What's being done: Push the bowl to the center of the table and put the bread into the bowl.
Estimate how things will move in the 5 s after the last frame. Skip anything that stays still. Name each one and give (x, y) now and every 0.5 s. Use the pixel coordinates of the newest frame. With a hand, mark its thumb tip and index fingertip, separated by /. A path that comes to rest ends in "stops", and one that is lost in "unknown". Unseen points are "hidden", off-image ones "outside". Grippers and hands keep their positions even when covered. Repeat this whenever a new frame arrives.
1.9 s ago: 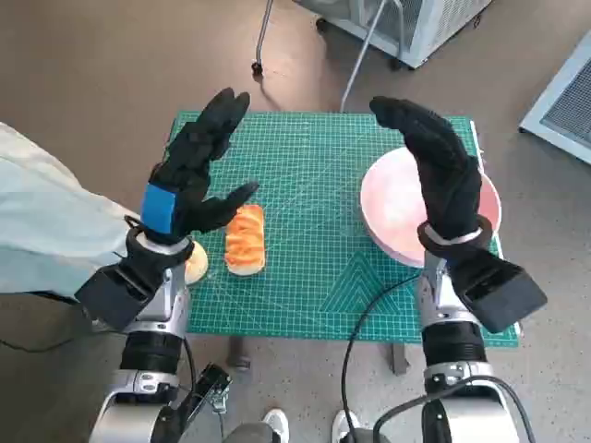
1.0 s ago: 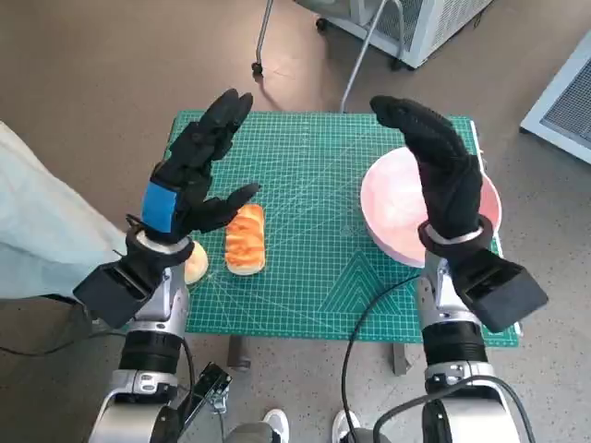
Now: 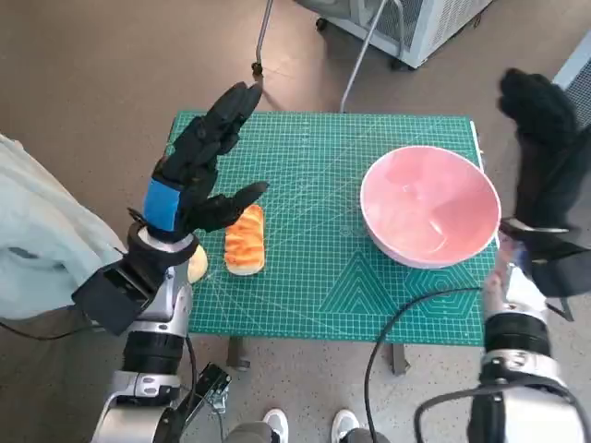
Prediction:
pink bowl: (429, 207) (429, 207) (429, 207) (429, 207) (411, 204) (393, 202) (376, 201) (361, 203) (347, 205) (329, 213) (325, 213)
left robot hand: (267, 185)/(259, 87) (264, 186)/(257, 89) (264, 186)/(256, 89) (262, 187)/(255, 90) (259, 191)/(251, 95) (255, 195)/(248, 99) (252, 199)/(244, 105) (248, 204)/(239, 111) (245, 208)/(234, 117) (246, 211)/(235, 123) (242, 220)/(238, 137)
right robot hand: (589, 129)/(510, 74) (589, 150)/(547, 92) (587, 143)/(533, 119) (562, 151)/(509, 139) (541, 154)/(492, 144) (520, 157)/(475, 149) (501, 157)/(458, 150) (485, 152)/(443, 146) (469, 147)/(427, 142) (472, 120)/(428, 109) (483, 109)/(414, 80)

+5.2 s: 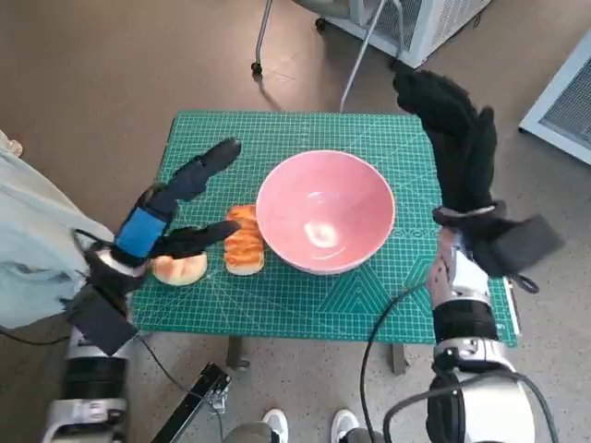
pink bowl: (327, 211) (327, 211) (327, 211) (327, 211) (327, 211) (333, 210) (339, 207) (344, 204) (349, 200) stops
oblong bread loaf: (245, 239) (245, 239) (245, 239) (245, 239) (245, 239) (251, 236) (257, 232) (252, 227) (241, 221) (237, 164) (283, 135)
left robot hand: (238, 225)/(238, 144) (209, 231)/(232, 168) (197, 246)/(235, 209) (205, 252)/(251, 226) (215, 257)/(262, 237) (226, 255)/(274, 238) (233, 250)/(282, 235) (229, 245)/(277, 228) (220, 240)/(265, 220) (214, 189)/(258, 152) (256, 161)/(306, 120)
right robot hand: (488, 109)/(404, 72) (502, 132)/(402, 85) (495, 140)/(392, 95) (496, 141)/(393, 96) (500, 143)/(397, 97) (501, 146)/(400, 99) (501, 146)/(401, 100) (504, 146)/(403, 100) (506, 147)/(405, 100) (508, 143)/(405, 96) (507, 140)/(403, 96)

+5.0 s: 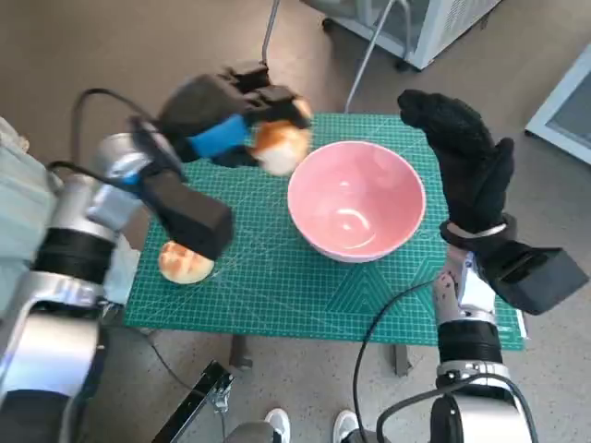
oblong bread loaf: (283, 135) (334, 156) (346, 183) (349, 212) (340, 209) (346, 212) stops
round bread bun: (181, 261) (181, 261) (181, 261) (181, 261) (181, 261) (181, 261) (181, 261) (181, 261) (181, 259) (180, 249) (186, 205)
left robot hand: (256, 161)/(306, 120) (309, 180)/(360, 144) (323, 205)/(372, 173) (309, 204)/(359, 149) (251, 198)/(302, 133) (168, 233)/(212, 169) (144, 270)/(184, 207) (160, 285)/(201, 227) (167, 284)/(213, 239) (164, 268)/(209, 232) (169, 227)/(215, 187)
right robot hand: (507, 140)/(403, 96) (515, 139)/(408, 94) (525, 138)/(416, 90) (528, 140)/(419, 88) (525, 138)/(417, 87) (524, 138)/(413, 86) (515, 139)/(404, 90) (512, 137)/(402, 90) (516, 138)/(403, 89) stops

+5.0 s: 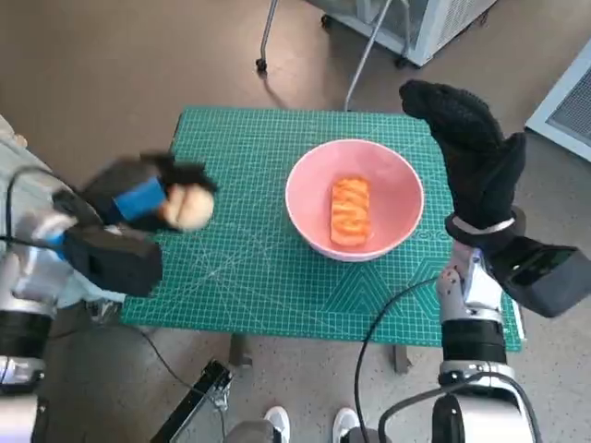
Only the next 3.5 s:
round bread bun: (186, 205) (247, 169) (317, 162) (323, 190) (317, 206) stops
left robot hand: (169, 227)/(215, 187) (229, 191)/(279, 153) (298, 181)/(354, 146) (307, 203)/(366, 163) (321, 202)/(368, 135) (315, 160)/(327, 70) (303, 154)/(300, 61) (291, 148)/(274, 52)
right robot hand: (520, 135)/(404, 87) (516, 136)/(402, 90) (515, 135)/(402, 90) (523, 134)/(407, 87) (530, 132)/(413, 82) (546, 126)/(422, 70) (538, 116)/(414, 58) (531, 107)/(406, 45)

